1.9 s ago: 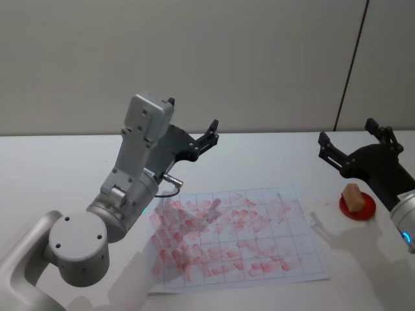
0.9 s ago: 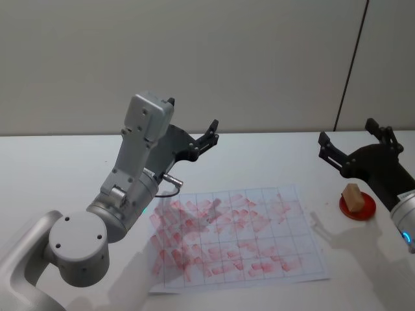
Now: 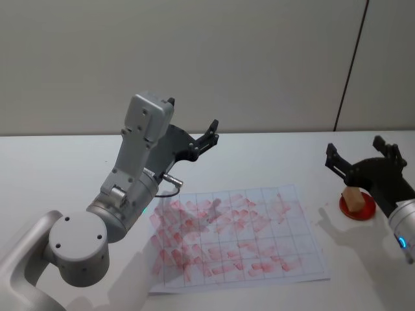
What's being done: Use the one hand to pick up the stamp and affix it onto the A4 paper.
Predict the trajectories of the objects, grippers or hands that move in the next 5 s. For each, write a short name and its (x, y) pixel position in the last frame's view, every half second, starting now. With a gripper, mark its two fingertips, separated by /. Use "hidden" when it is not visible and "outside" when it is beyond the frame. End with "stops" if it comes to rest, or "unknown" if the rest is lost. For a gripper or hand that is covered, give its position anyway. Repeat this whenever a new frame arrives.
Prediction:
wooden stamp: (353, 198) (353, 198) (353, 198) (353, 198) (353, 198) (353, 197) (358, 190) (362, 189) (359, 193) (356, 197) (353, 200)
robot's right gripper: (330, 150)/(373, 143) (329, 165)/(371, 162) (329, 177)/(369, 175) (332, 185)/(372, 184) (337, 192)/(365, 192) (348, 196)/(358, 196) (353, 189)/(363, 188) (357, 189)/(366, 188) (353, 196)/(363, 196) (350, 200)/(359, 200) (347, 201)/(356, 201)

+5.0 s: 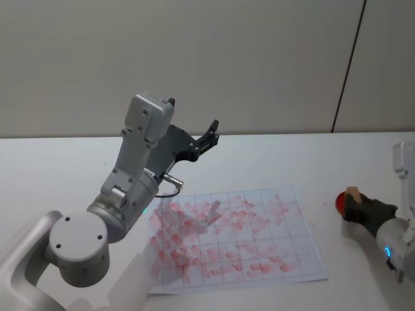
wooden stamp: (353, 200) (343, 177) (312, 178) (291, 203) (289, 216) (290, 219) (291, 217) (298, 192) (324, 164) (346, 174) (349, 187)
robot's right gripper: (347, 201)/(356, 201) (337, 176)/(346, 176) (303, 180)/(312, 178) (285, 206)/(294, 203) (283, 218)/(292, 216) (284, 225)/(293, 222) (285, 225)/(293, 223) (291, 189)/(300, 186) (320, 166)/(329, 165) (341, 177)/(351, 176) (348, 190)/(357, 189)

